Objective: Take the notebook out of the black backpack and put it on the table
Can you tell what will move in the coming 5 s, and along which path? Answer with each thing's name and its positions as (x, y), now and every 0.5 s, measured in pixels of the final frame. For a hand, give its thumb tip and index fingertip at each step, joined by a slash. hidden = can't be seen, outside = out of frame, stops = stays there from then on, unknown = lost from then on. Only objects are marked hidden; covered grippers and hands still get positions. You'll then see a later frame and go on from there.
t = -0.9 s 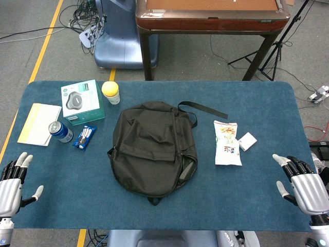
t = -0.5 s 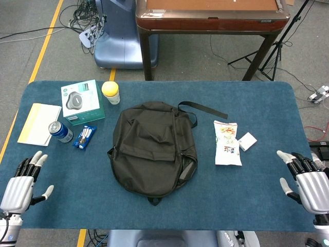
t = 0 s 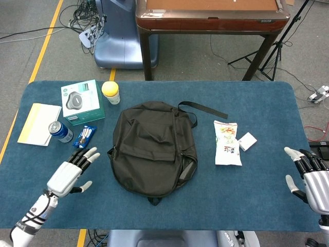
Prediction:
left hand: (91, 182)/(99, 154) (111, 180)/(126, 159) (122, 178)/(138, 161) (130, 172)/(136, 164) (136, 157)/(140, 150) (135, 137)/(142, 134) (134, 130)/(141, 126) (132, 127)/(140, 122) (130, 126)/(138, 121) (129, 125)/(136, 120) (128, 125)/(135, 120)
right hand: (287, 175)/(285, 148) (290, 177)/(288, 149) (294, 178)/(293, 150) (298, 179)/(297, 151) (287, 181)/(284, 154) (259, 188)/(248, 164) (217, 192)/(200, 174) (191, 190)/(172, 173) (181, 183)/(162, 166) (173, 179)/(155, 162) (168, 177)/(150, 161)

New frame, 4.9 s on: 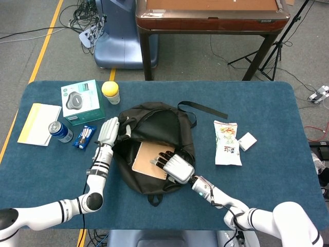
brown spiral notebook: (153, 161) (151, 158) (149, 156) (148, 154) (151, 160) (172, 165) (204, 161) (214, 159) (208, 149) (201, 132) (197, 121)
left hand: (128, 125)/(135, 120) (126, 125)/(133, 120) (125, 125)/(132, 119) (124, 124)/(130, 118) (124, 126)/(131, 121) (126, 133)/(134, 128) (131, 147)/(135, 128) (128, 155)/(128, 125) (122, 154)/(121, 123) (113, 149)/(111, 119) (93, 146)/(88, 116)
right hand: (169, 178)/(150, 161) (164, 174)/(148, 160) (160, 170)/(149, 159) (160, 166)/(153, 159) (164, 166)/(160, 159) (189, 165)/(186, 158) (224, 158)/(220, 152) (233, 153)/(229, 147) (221, 143)/(215, 128) (216, 133)/(208, 104) (236, 140)/(230, 111)

